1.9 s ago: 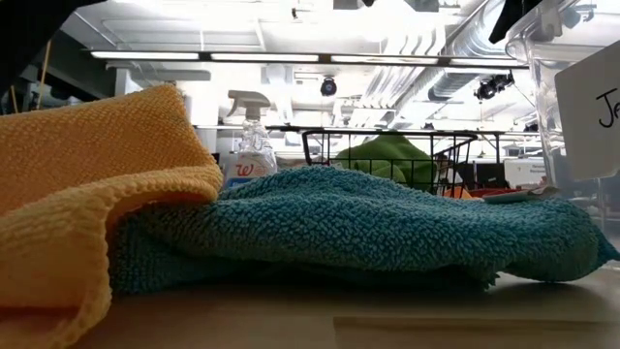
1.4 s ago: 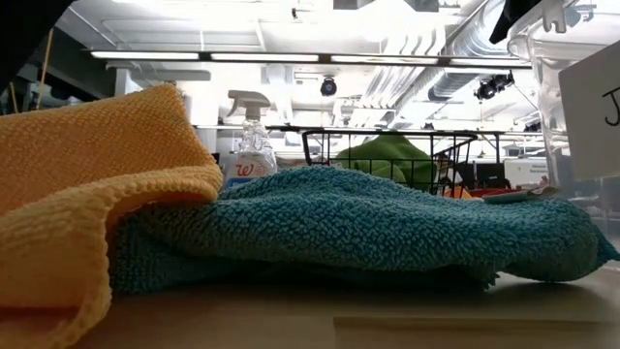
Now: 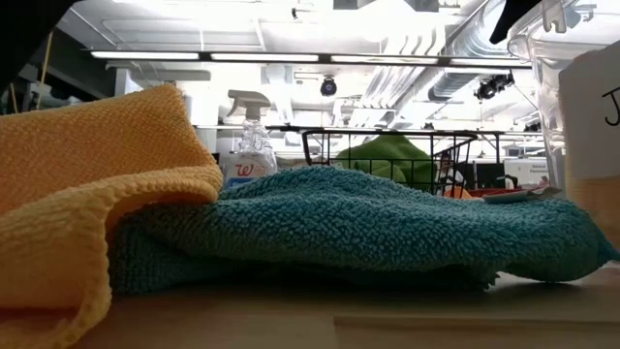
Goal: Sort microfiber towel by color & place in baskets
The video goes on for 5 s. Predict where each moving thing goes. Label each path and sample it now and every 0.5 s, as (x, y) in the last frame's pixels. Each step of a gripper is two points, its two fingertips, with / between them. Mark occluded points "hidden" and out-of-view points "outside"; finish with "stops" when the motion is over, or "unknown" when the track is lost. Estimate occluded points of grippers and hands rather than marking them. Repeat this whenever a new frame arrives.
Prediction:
orange microfiber towel: (458, 199) (458, 199) (458, 199) (458, 199) hidden hidden hidden hidden (490, 4) hidden hidden
robot's left gripper: outside (347, 22)/outside (252, 42)/(257, 18) (231, 45)/(238, 20) (239, 46)/(246, 20) (240, 41)/(248, 16) (240, 35)/(249, 11) (241, 31)/(249, 7) (241, 31)/(249, 7) (244, 23)/outside (245, 19)/outside
robot's right gripper: (492, 42)/(492, 42) (482, 62)/(486, 64) (456, 140)/(474, 142) (458, 193)/(480, 196) (474, 205)/(479, 205) (471, 88)/(471, 88) outside outside outside outside outside

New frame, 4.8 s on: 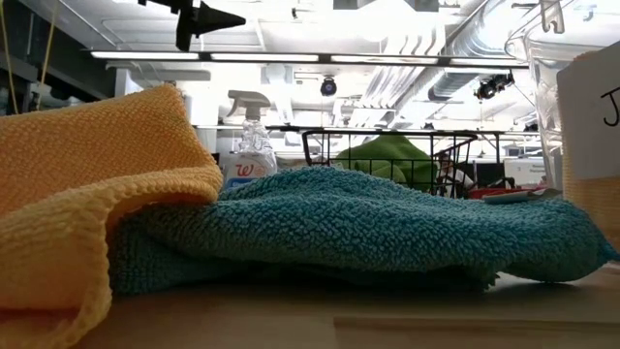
clear plastic container with label: (586, 124) (586, 124) (592, 117) (606, 68) (611, 50) (609, 69) (608, 88) (607, 92) (611, 53) (606, 15) (604, 8)
robot's left gripper: (246, 19)/outside (245, 20)/outside (245, 20)/outside (245, 20)/outside (246, 11)/outside (246, 8)/outside (245, 9)/outside (243, 13)/outside (243, 14)/outside (243, 15)/outside (201, 77)/(177, 47)
robot's right gripper: outside outside outside outside outside outside outside (601, 99)/(602, 100) outside outside (572, 31)/(572, 31)

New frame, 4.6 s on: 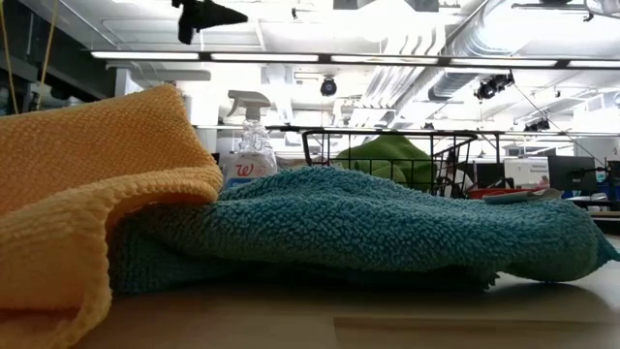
orange microfiber towel: (92, 199) (93, 200) (94, 201) (104, 191) (222, 106) (302, 57) (290, 52) (348, 52) (468, 31) hidden hidden
robot's left gripper: (248, 19)/outside (178, 98)/(140, 67) (147, 217)/(116, 211) (134, 180)/(133, 179) outside outside outside outside outside outside outside
robot's right gripper: outside (567, 33)/(567, 33) (556, 36)/(556, 36) (533, 18)/(533, 18) outside outside outside outside outside outside outside

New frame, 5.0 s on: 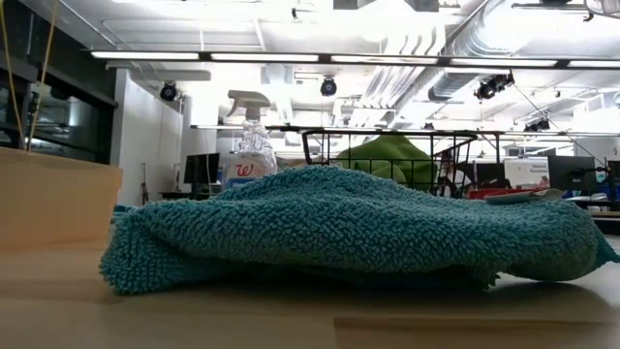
clear plastic container with label: (604, 8) (604, 8) (604, 8) (606, 21) (608, 34) (608, 39) stops

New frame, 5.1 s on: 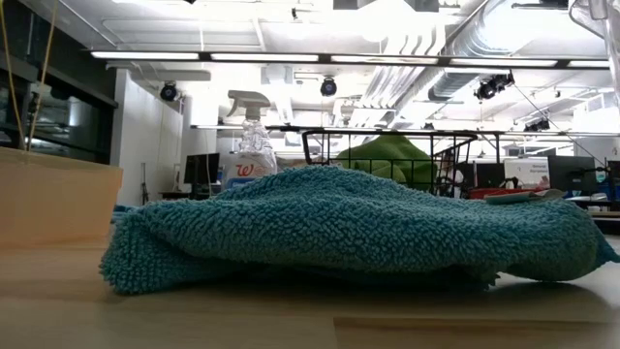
clear plastic container with label: (608, 39) (608, 22) hidden hidden hidden hidden hidden hidden hidden hidden hidden
teal microfiber towel: (165, 217) (165, 217) (165, 217) (165, 217) (165, 217) (165, 217) (165, 217) (189, 174) (73, 60) (35, 118) hidden
robot's left gripper: outside outside outside (256, 2)/outside (160, 170)/(175, 167) (156, 200)/(170, 203) (155, 225)/(160, 226) (195, 138)/(195, 138) outside outside outside
robot's right gripper: outside outside outside outside (611, 35)/(611, 35) (593, 38)/(593, 38) (574, 30)/(574, 30) (560, 31)/(560, 31) (534, 27)/(534, 27) stops

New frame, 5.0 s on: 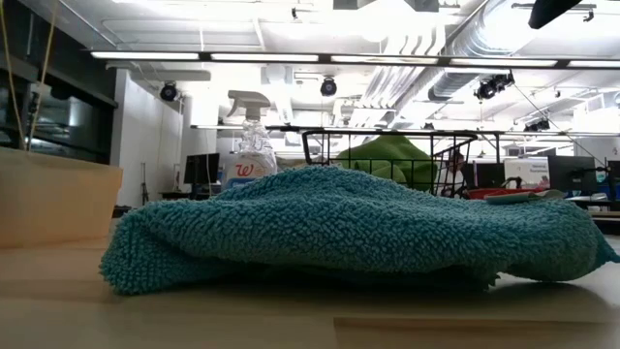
teal microfiber towel: hidden hidden hidden hidden hidden hidden hidden (554, 199) (480, 143) (329, 39) (225, 17)
robot's left gripper: outside outside (212, 17)/outside outside outside (239, 34)/(249, 15) (263, 53)/(265, 34) (256, 15)/outside outside outside outside
robot's right gripper: (533, 28)/(533, 28) (536, 29)/(536, 29) (532, 38)/(533, 39) (498, 118)/(522, 122) (474, 171)/(499, 178) (483, 198)/(510, 203) (483, 218)/(508, 222) (540, 227)/(545, 226) (487, 111)/(487, 112) outside outside

